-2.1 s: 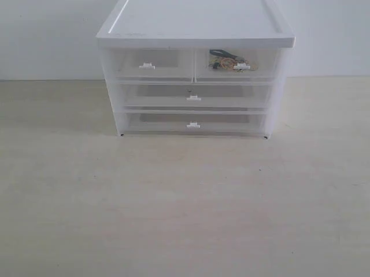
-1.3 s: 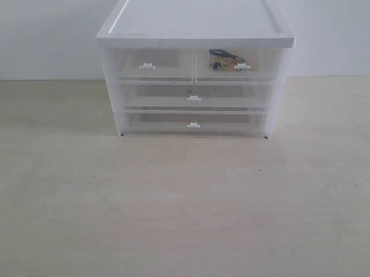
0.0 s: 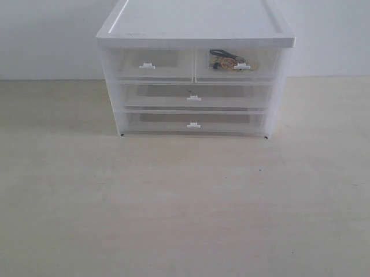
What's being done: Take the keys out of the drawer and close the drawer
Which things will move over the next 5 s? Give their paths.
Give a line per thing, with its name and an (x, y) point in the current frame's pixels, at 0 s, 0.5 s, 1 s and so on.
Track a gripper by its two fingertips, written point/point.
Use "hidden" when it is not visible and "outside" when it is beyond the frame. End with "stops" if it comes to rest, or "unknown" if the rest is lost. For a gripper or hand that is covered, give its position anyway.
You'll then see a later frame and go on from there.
robot's left gripper: outside outside outside (42, 54)/(44, 54) (71, 55)/(73, 56) (99, 50)/(101, 52) (108, 67)/(110, 69) (121, 60)/(123, 61) stops
robot's right gripper: outside (307, 92)/(307, 92) (299, 107)/(299, 107) (285, 103)/(285, 103) (309, 106)/(309, 106) (260, 106)/(260, 106) (230, 107)/(230, 107) (233, 79)/(233, 79) (244, 80)/(244, 80) (246, 80)/(246, 80) (239, 65)/(241, 76)

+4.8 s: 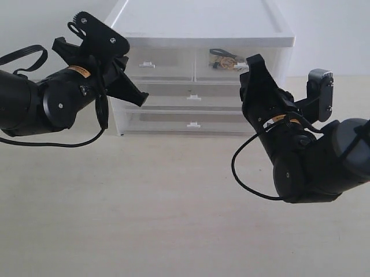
keychain with black strap: (230, 61) (230, 61) (230, 61) (230, 61) (232, 60) (233, 59) (234, 61) (235, 64) (235, 67) hidden hidden
small clear plastic drawer: (238, 65) (238, 65) (238, 64) (238, 64) (239, 63) (240, 62) (242, 64) (245, 67) (248, 69) stops
robot's right gripper: (245, 77)/(246, 81) (245, 62)/(247, 76) (246, 64)/(245, 78) (246, 60)/(245, 74) (243, 52)/(242, 66) (244, 53)/(244, 68) (244, 64)/(244, 65) (242, 63)/(242, 64) (244, 72)/(244, 72) (226, 89)/(226, 90) (220, 56)/(220, 56)

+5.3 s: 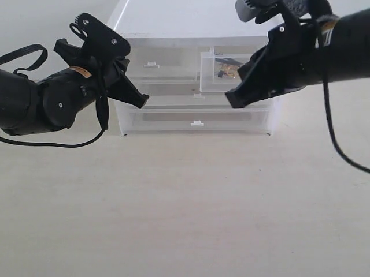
keychain with black strap: (236, 68) (236, 68) (236, 68) (236, 68) (236, 68) (236, 68) (237, 72) (238, 79) (240, 85) (241, 88) (242, 90)
small clear plastic drawer: (249, 70) (249, 70) (249, 70) (249, 70) (249, 70) (249, 70) (250, 73) (253, 77) (256, 81) (256, 82) (257, 84)
robot's right gripper: (246, 72)/(246, 72) (290, 39)/(290, 39) (268, 42)/(268, 42) (259, 54)/(261, 45) (255, 76)/(257, 50) (248, 82)/(250, 58) (251, 80)/(251, 69) (260, 84)/(259, 82) (261, 89)/(261, 87) (262, 97)/(262, 74) (260, 82)/(263, 58)

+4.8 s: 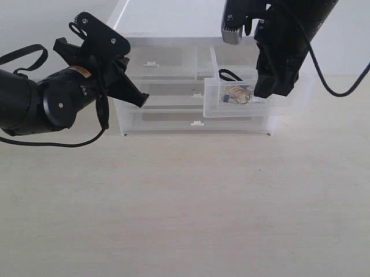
keychain with black strap: (242, 90) (242, 90) (242, 90) (242, 90) (242, 90) (242, 91) (243, 90) (257, 80) (256, 87) (257, 92) (259, 91)
robot's right gripper: (259, 94)/(260, 71) (249, 48)/(263, 26) (238, 59)/(260, 44) (233, 67)/(255, 54) (225, 83)/(247, 72) (232, 88)/(244, 81) (238, 80)/(239, 79) (248, 46)/(248, 46) (247, 44)/(250, 43) (233, 86)/(253, 73) (247, 85)/(247, 85)

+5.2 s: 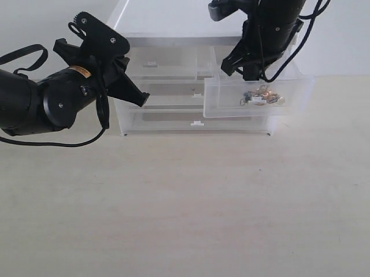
keychain with black strap: (259, 90) (265, 64) (268, 39) (243, 147) (248, 186) (251, 212) stops
robot's right gripper: (249, 79)/(250, 79) (268, 7)/(268, 7) outside (227, 109)/(227, 109) (218, 142)/(239, 129) (248, 99)/(248, 99) (279, 117)/(279, 117) (268, 109)/(268, 109) (250, 97)/(250, 97) (255, 93)/(255, 93) (259, 86)/(259, 86)

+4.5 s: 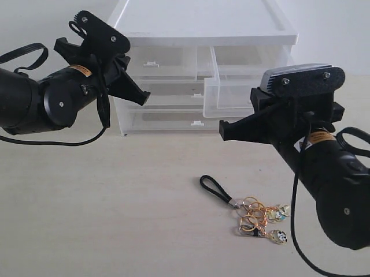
small clear plastic drawer: (257, 84) (254, 79) (252, 75) (249, 71) (245, 67) (241, 63) stops
robot's right gripper: (256, 94)/(256, 94) (257, 87)/(257, 87) (246, 79)/(247, 79) (244, 63)/(244, 63) (253, 57)/(253, 57) (246, 62)/(246, 62) (265, 61)/(265, 61) (277, 47)/(277, 47) outside outside outside

